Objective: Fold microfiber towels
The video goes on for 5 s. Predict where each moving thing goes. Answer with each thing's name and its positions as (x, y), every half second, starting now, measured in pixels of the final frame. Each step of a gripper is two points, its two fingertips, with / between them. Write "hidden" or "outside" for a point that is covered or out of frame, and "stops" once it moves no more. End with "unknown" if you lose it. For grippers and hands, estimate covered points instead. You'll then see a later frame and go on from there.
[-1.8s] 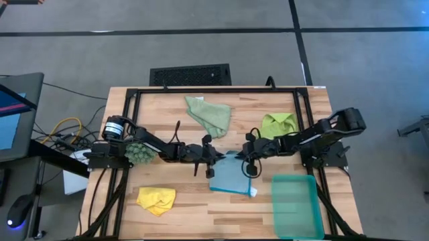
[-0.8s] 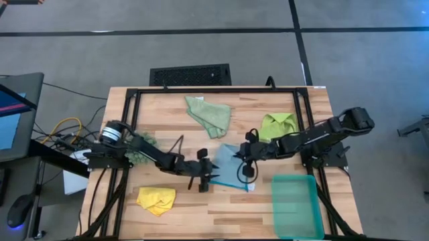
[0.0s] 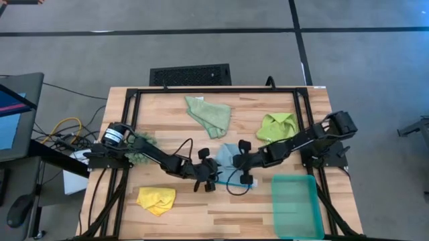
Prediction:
blue microfiber towel: (233, 166) (234, 162) (233, 161) (229, 162) (228, 166) (230, 170) (232, 172) stops
robot's left gripper: (221, 166)/(222, 172) (221, 166)/(222, 171) (218, 170)/(219, 176) (212, 177)/(212, 183) (206, 169)/(207, 175) (206, 177)/(207, 183) (222, 181)/(222, 187) (211, 158)/(214, 163) (214, 157)/(217, 161) (207, 154)/(210, 158) (209, 156)/(212, 161)
robot's right gripper: (233, 164)/(233, 163) (236, 142)/(237, 139) (236, 159)/(238, 150) (241, 190)/(241, 184) (233, 183)/(233, 182) (239, 185)/(239, 183) (245, 179)/(245, 177) (247, 188)/(247, 184) (247, 194)/(247, 190) (258, 198)/(258, 193) (255, 198)/(254, 193)

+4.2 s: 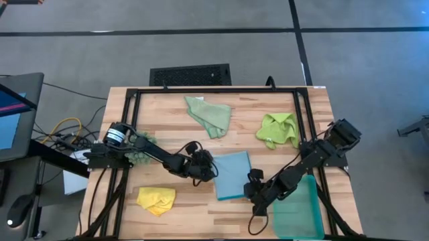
robot's left gripper: (209, 154)/(212, 159) (208, 154)/(210, 159) (209, 156)/(212, 161) (209, 157)/(212, 162) (209, 157)/(212, 162) (209, 158)/(212, 162) (209, 158)/(211, 163) (207, 159)/(210, 164) (208, 159)/(210, 164) (208, 172)/(209, 178) (213, 186)/(214, 192)
robot's right gripper: (246, 197)/(246, 192) (258, 196)/(257, 191) (251, 199)/(250, 194) (258, 193)/(254, 184) (256, 193)/(252, 186) (248, 186)/(247, 179) (231, 161)/(232, 152) (227, 163)/(227, 154) (228, 162)/(228, 160) (230, 156)/(230, 156) (231, 168)/(231, 167)

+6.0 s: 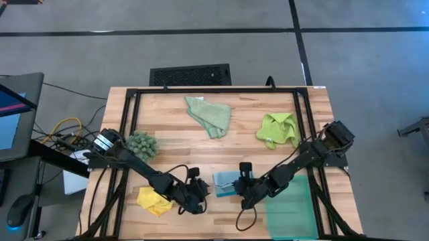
robot's left gripper: (209, 187)/(210, 193) (209, 186)/(210, 192) (218, 193)/(218, 199) (216, 198)/(215, 204) (213, 197)/(212, 203) (218, 180)/(219, 186) (218, 192)/(218, 198) (222, 185)/(223, 191) (218, 185)/(219, 191) (221, 191)/(221, 197) (221, 188)/(222, 194)
robot's right gripper: (232, 184)/(232, 184) (233, 189)/(233, 188) (233, 189)/(233, 188) (235, 189)/(235, 188) (233, 191)/(233, 190) (233, 192)/(232, 188) (240, 193)/(238, 184) (238, 182)/(238, 181) (236, 172)/(236, 171) (241, 185)/(240, 184) (244, 185)/(243, 183)

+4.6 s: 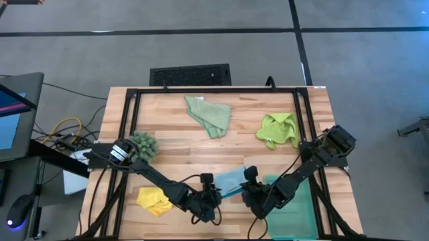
blue microfiber towel: (232, 182) (233, 182) (234, 182) (234, 182) (233, 182) (234, 183) (236, 184) (240, 184) (247, 189) (281, 199) (287, 196)
robot's left gripper: (221, 190)/(222, 196) (221, 188)/(222, 194) (224, 190)/(225, 196) (222, 193)/(223, 199) (218, 183)/(219, 188) (217, 184)/(218, 189) (199, 177)/(200, 182) (194, 176)/(195, 180) stops
robot's right gripper: (241, 185)/(241, 184) (244, 186)/(243, 183) (243, 186)/(242, 182) (244, 188)/(243, 185) (247, 175)/(248, 171) (248, 178)/(248, 174) (224, 181)/(223, 173) (226, 184)/(226, 181) (242, 188)/(242, 187) (280, 194)/(280, 192) (282, 193)/(282, 192)

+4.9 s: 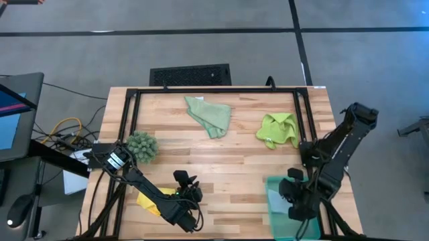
blue microfiber towel: (288, 199) (285, 187) (284, 183) (285, 183) (285, 182) (286, 182) (286, 182) (286, 182) (286, 182) (286, 182) (282, 181)
translucent teal plastic bin: (292, 208) (292, 206) (292, 201) (292, 201) (292, 201) (292, 201) (292, 201) (292, 200) (292, 201) (291, 201) (287, 199)
robot's right gripper: (283, 197)/(283, 196) (281, 183)/(281, 181) (279, 183)/(281, 175) (288, 182)/(289, 180) (285, 184)/(286, 181) (294, 182)/(294, 182) (293, 187)/(293, 186) (298, 180)/(299, 179) (293, 181)/(294, 180) (280, 190)/(280, 189) (289, 184)/(289, 184)

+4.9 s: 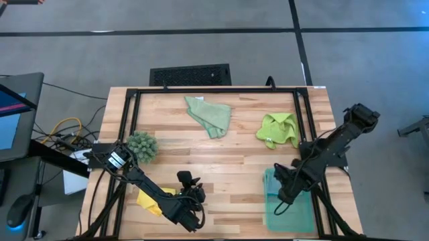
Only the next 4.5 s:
blue microfiber towel: (284, 181) (276, 181) stops
translucent teal plastic bin: (289, 199) (280, 198) (275, 197) stops
robot's left gripper: (199, 178)/(201, 183) (199, 178)/(201, 183) (199, 178)/(200, 183) (199, 176)/(200, 181) (205, 144)/(206, 146) (207, 127)/(212, 132) (216, 128)/(217, 131) (217, 122)/(217, 123) (211, 120)/(215, 125) (212, 129)/(215, 133)
robot's right gripper: (286, 185)/(286, 184) (282, 185)/(282, 184) (275, 179)/(276, 179) (252, 145)/(254, 142) (232, 165)/(233, 161) (228, 168)/(229, 164) (225, 149)/(225, 145) (234, 141)/(234, 137) (230, 139)/(231, 135) (230, 137)/(231, 134)

